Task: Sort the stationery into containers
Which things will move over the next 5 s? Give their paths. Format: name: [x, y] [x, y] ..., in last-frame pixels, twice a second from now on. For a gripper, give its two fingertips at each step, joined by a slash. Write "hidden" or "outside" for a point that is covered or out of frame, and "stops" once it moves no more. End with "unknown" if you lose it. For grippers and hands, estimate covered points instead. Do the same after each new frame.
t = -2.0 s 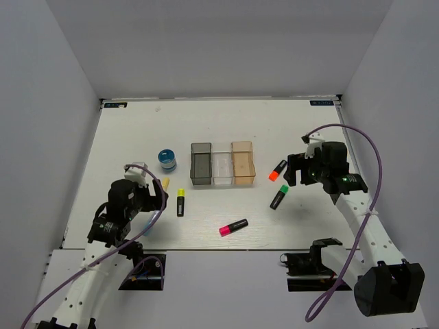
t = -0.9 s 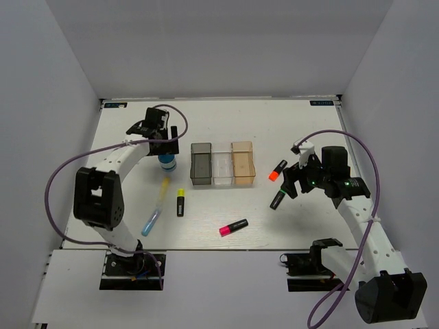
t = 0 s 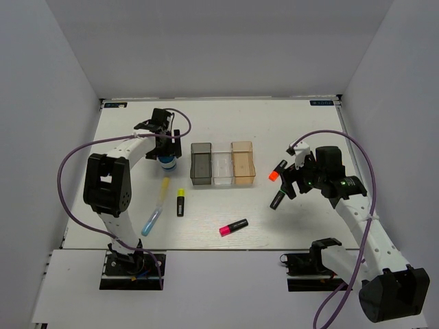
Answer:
blue round jar: [167, 160] [167, 160] [181, 152] [196, 151] [200, 158] [200, 160] [200, 160] [200, 161] [202, 164] stops
robot's left gripper: [157, 159]/[177, 157] [159, 161]/[175, 160] [165, 154]/[181, 154] [187, 150]/[203, 152] [192, 155]/[208, 158] [192, 157]/[208, 160] [193, 156]/[209, 159] [192, 157]/[208, 160] [193, 157]/[208, 159] [156, 178]/[165, 177] [158, 194]/[170, 193]
robot's right gripper: [282, 187]/[299, 175] [282, 187]/[300, 175] [291, 180]/[291, 180] [291, 180]/[291, 180] [291, 180]/[291, 180] [291, 180]/[291, 180] [291, 180]/[292, 179] [290, 181]/[293, 179] [290, 181]/[293, 178] [290, 180]/[291, 180] [289, 181]/[289, 181]

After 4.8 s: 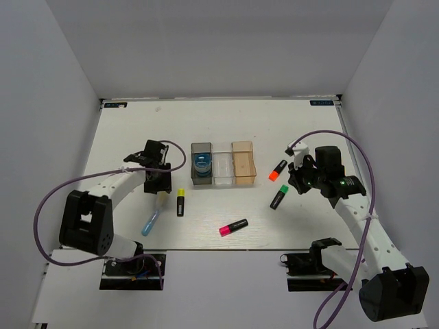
pale yellow tube: [163, 192] [163, 191] [193, 165] [219, 157] [220, 167] stops
light blue tube: [152, 221] [152, 221] [152, 221] [152, 221] [152, 221] [152, 221] [152, 221] [153, 221] [174, 189] [215, 155] [225, 159]
robot's left gripper: [157, 192]/[169, 192] [161, 191]/[166, 191] [180, 163]/[185, 163] [220, 159]/[225, 160] [213, 155]/[230, 156] [154, 197]/[169, 199] [147, 211]/[162, 211] [154, 214]/[158, 214] [162, 193]/[167, 193] [219, 145]/[223, 146] [218, 142]/[233, 145]
robot's right gripper: [289, 181]/[289, 181] [289, 181]/[289, 181] [289, 181]/[289, 181] [290, 181]/[290, 181] [285, 182]/[289, 180] [274, 184]/[274, 184] [275, 184]/[275, 184] [276, 183]/[276, 183] [277, 183]/[277, 183] [279, 182]/[279, 182] [276, 184]/[288, 179]

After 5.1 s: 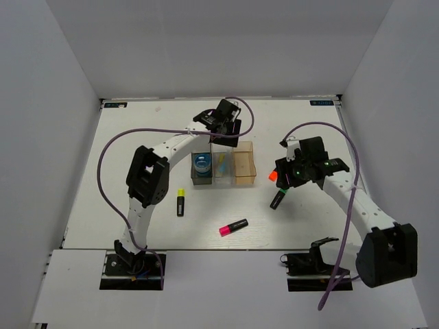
orange-capped black highlighter: [278, 170] [278, 170] [278, 170] [278, 171] [272, 169] [249, 161] [240, 164] stops
yellow-capped black highlighter: [180, 202] [180, 202] [180, 202] [180, 202] [181, 202] [182, 202] [180, 206] [214, 173] [237, 160] [248, 165] [248, 165]
robot's left gripper: [217, 142]/[233, 144] [181, 159]/[201, 162] [160, 197]/[182, 199] [165, 197]/[186, 200] [172, 196]/[189, 198] [180, 196]/[186, 197] [177, 200]/[183, 201] [210, 165]/[217, 166] [244, 149]/[250, 150] [242, 148]/[255, 150] [220, 178]/[235, 187]
robot's right gripper: [277, 184]/[289, 180] [272, 163]/[286, 163] [274, 167]/[287, 168] [277, 167]/[282, 168] [272, 158]/[276, 159] [244, 152]/[248, 152] [236, 156]/[248, 155] [264, 165]/[266, 164] [270, 185]/[284, 174] [273, 192]/[282, 177] [281, 200]/[274, 187]

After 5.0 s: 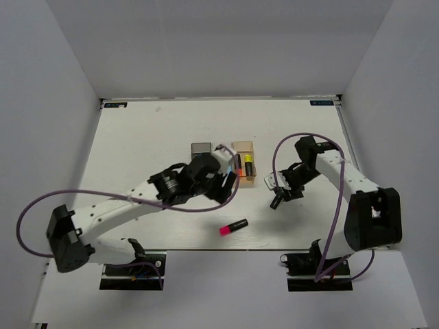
green-capped black highlighter: [279, 197] [279, 197] [281, 199] [266, 175] [253, 159] [242, 160] [238, 162] [238, 162] [238, 162] hidden [238, 162]
pink-capped black highlighter: [233, 228] [233, 228] [233, 228] [233, 228] [233, 228] [233, 228] [233, 228] [233, 227] [233, 223] [251, 177] [249, 145]
robot's left gripper: [216, 182]/[231, 192] [190, 210]/[206, 219] [184, 213]/[201, 221] [183, 216]/[200, 224] [192, 216]/[208, 227] [198, 214]/[213, 226] [216, 210]/[228, 224] [228, 219]/[236, 231] [233, 222]/[236, 227] [253, 175]/[258, 179] [246, 147]/[252, 148]
robot's right gripper: [282, 201]/[274, 187] [283, 204]/[275, 193] [281, 202]/[279, 198] [270, 182]/[269, 177] [247, 158]/[251, 157] [240, 152]/[251, 152] [256, 145]/[256, 145] [279, 161]/[286, 160] [278, 160]/[296, 160] [284, 162]/[300, 162] [285, 163]/[301, 163]

